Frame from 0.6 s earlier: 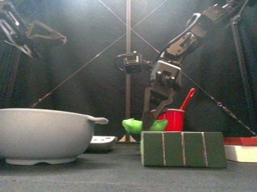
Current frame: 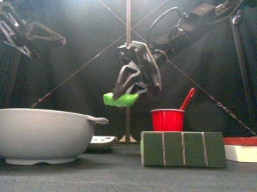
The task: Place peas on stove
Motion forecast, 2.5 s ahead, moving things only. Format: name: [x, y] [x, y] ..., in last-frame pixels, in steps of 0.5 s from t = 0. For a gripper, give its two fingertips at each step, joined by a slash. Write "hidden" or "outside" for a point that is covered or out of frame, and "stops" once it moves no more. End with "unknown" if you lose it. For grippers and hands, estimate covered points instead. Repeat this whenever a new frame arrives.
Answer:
green toy pea pod: [120, 100] [107, 102] [91, 114] [90, 119] [90, 125] [89, 128]
robot's right gripper: [117, 90]/[125, 102] [103, 92]/[112, 103] [87, 104]/[97, 114] [85, 112]/[96, 122] [84, 115]/[99, 127] [84, 114]/[98, 125]

